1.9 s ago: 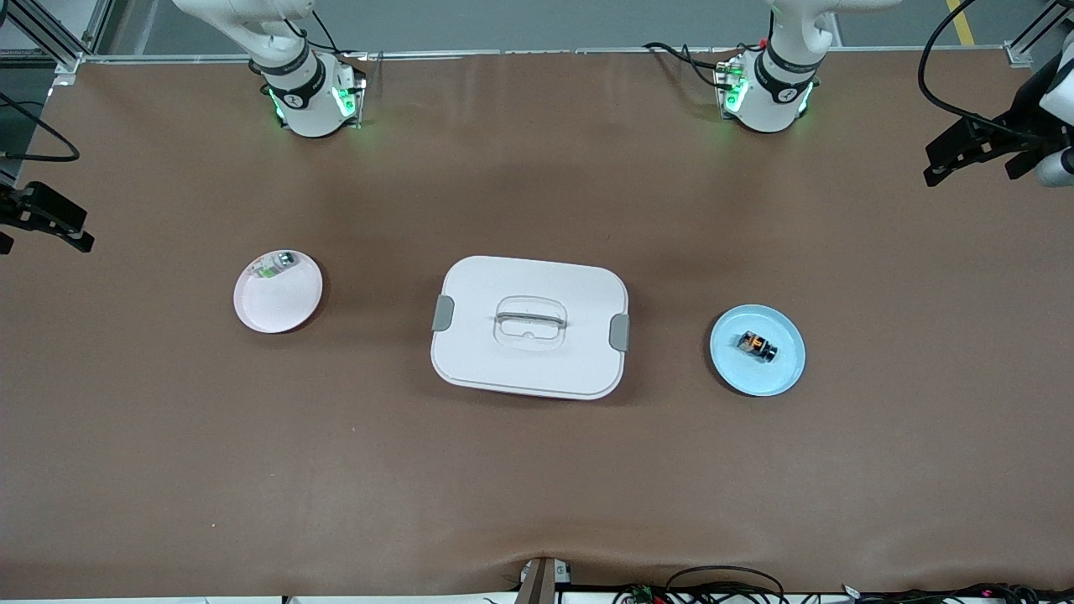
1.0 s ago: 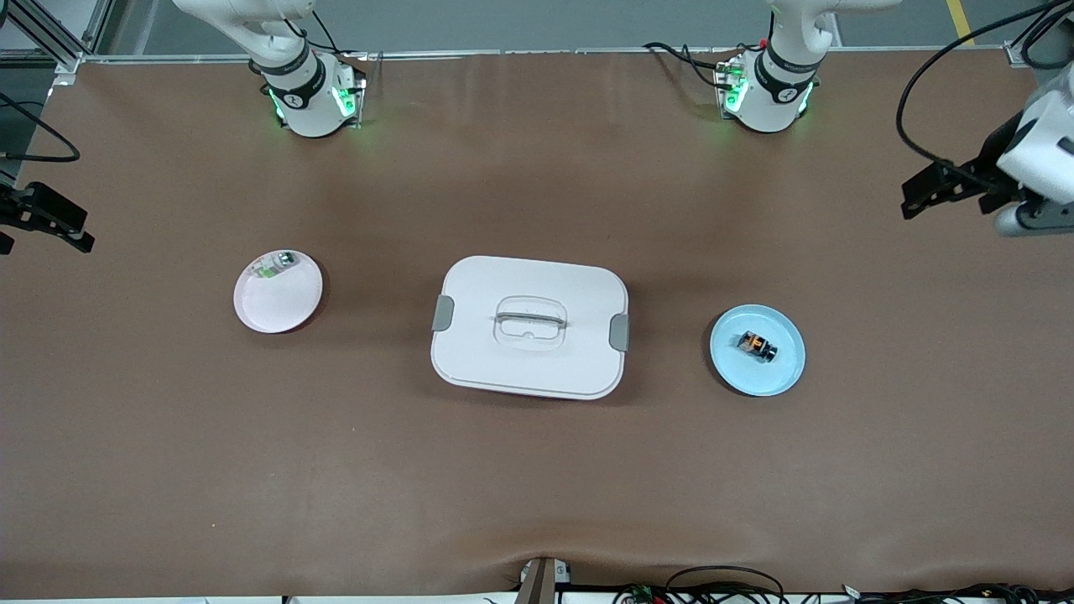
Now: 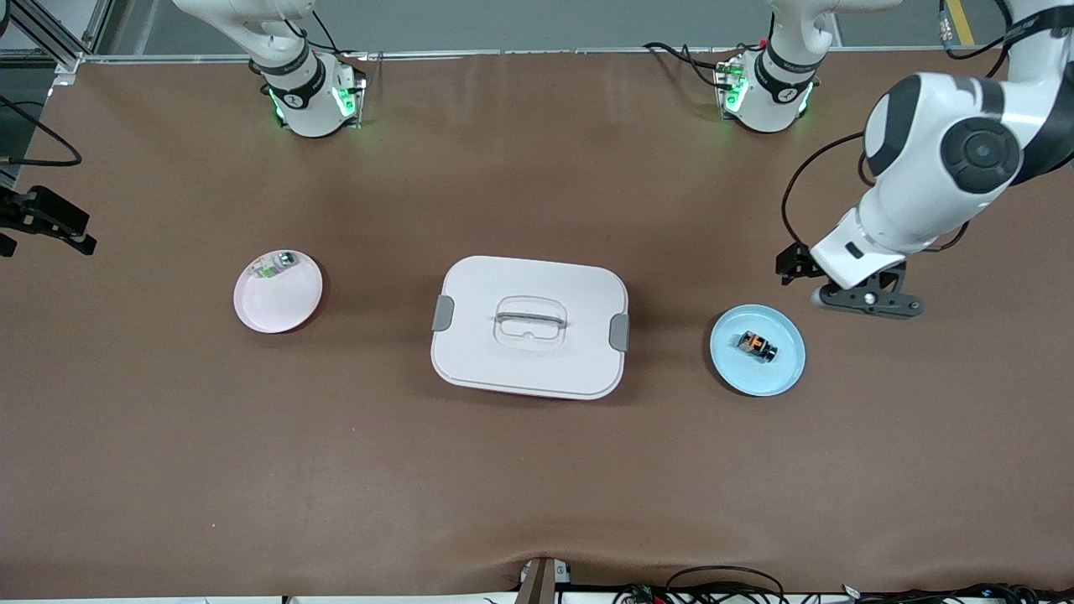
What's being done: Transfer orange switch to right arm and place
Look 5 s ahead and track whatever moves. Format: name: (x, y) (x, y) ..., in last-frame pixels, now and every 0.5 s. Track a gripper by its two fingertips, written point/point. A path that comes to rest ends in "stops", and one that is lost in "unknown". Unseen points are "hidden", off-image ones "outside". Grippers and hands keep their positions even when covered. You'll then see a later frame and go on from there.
robot's left gripper: (786, 281)/(842, 289) (758, 298)/(806, 319) (752, 317)/(796, 340) (743, 329)/(784, 352) (744, 336)/(783, 359) (744, 340)/(774, 358) (744, 342)/(773, 360) (754, 338)/(784, 357) (760, 322)/(794, 343) (739, 308)/(778, 323) (694, 287)/(736, 291)

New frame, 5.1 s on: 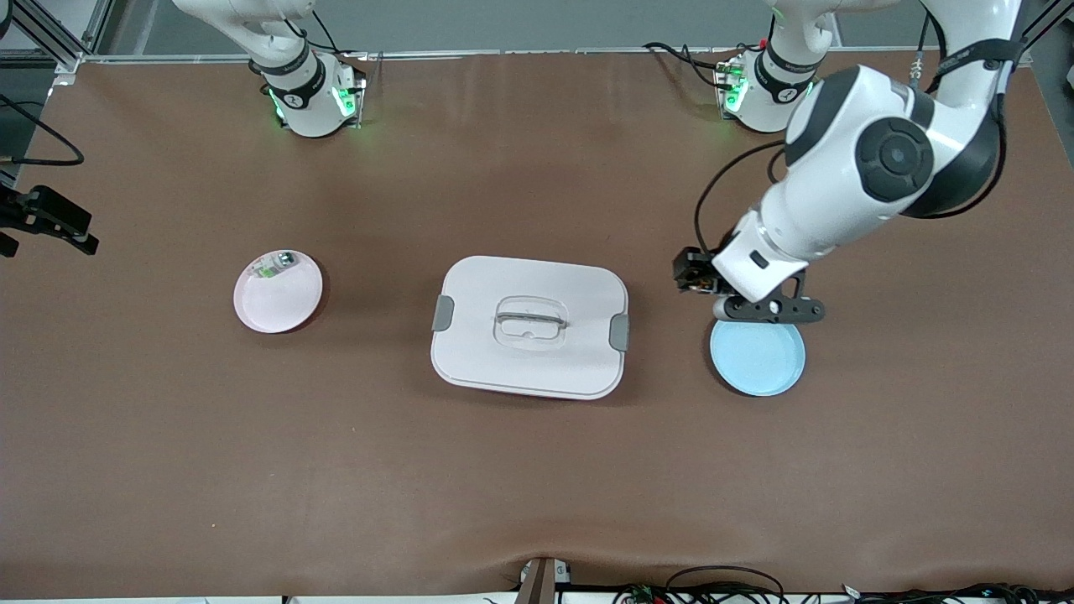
robot's left gripper: (683, 283)/(725, 285) (620, 259)/(658, 244) (568, 251)/(598, 223) (536, 250)/(555, 214) (508, 248)/(518, 207) (504, 252)/(509, 210) (500, 247)/(504, 204) (499, 247)/(503, 204) (499, 248)/(502, 204) (499, 249)/(502, 206) (505, 260)/(511, 202)
robot's right gripper: (17, 250)/(92, 248) (71, 249)/(143, 241) (148, 245)/(216, 230) (203, 226)/(270, 203) (299, 218)/(360, 199) (398, 232)/(444, 222) (446, 221)/(484, 214) (483, 221)/(521, 220) (500, 225)/(521, 225) stops

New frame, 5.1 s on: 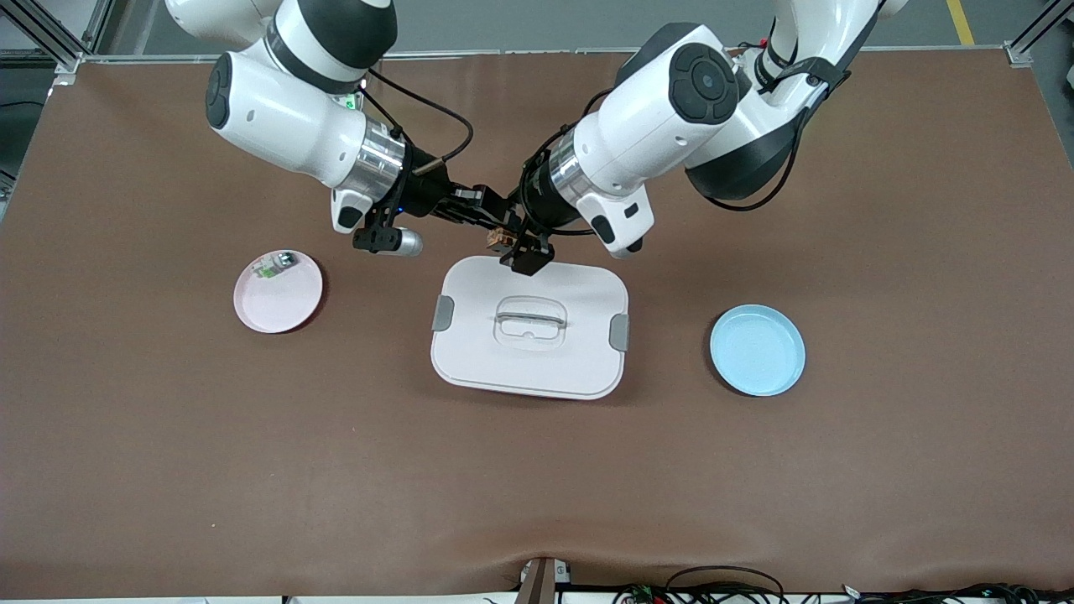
orange and black switch: (498, 238) (391, 253) (283, 269) (219, 283) (236, 297) (257, 301) (270, 305) stops
robot's left gripper: (506, 261)/(513, 203) (553, 288)/(565, 233) (670, 311)/(700, 263) (774, 329)/(814, 287) (824, 312)/(879, 279) (880, 288)/(946, 265) (900, 248)/(975, 236) (920, 217)/(996, 210) (916, 213)/(992, 206) (910, 209)/(986, 207) (914, 198)/(991, 196)
robot's right gripper: (501, 226)/(518, 226) (418, 231)/(438, 223) (250, 267)/(269, 249) (195, 302)/(208, 281) (222, 308)/(231, 290) (247, 312)/(254, 294) (261, 315)/(268, 299) (265, 314)/(272, 298) (268, 315)/(274, 299) (265, 321)/(277, 292) (254, 332)/(272, 293)

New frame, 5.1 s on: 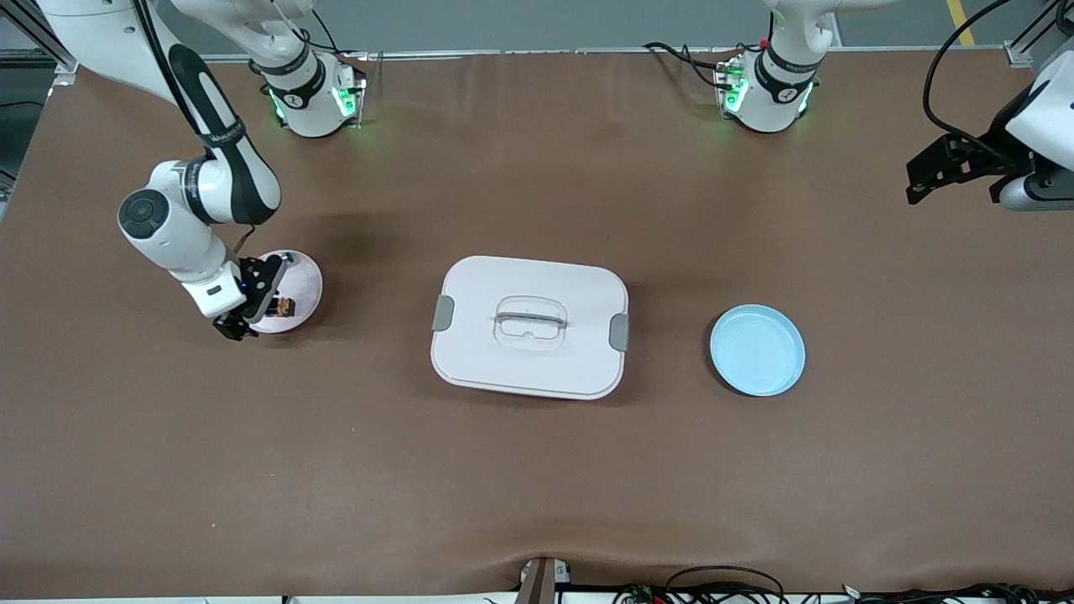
robot's right gripper: (252, 333)/(271, 294) (222, 322)/(258, 288) (207, 315)/(254, 298) (175, 316)/(225, 311) (117, 315)/(175, 310) (91, 262)/(151, 262) (39, 248)/(106, 249) (40, 225)/(107, 226) (46, 204)/(112, 205) (31, 180)/(98, 182) (35, 180)/(102, 182)

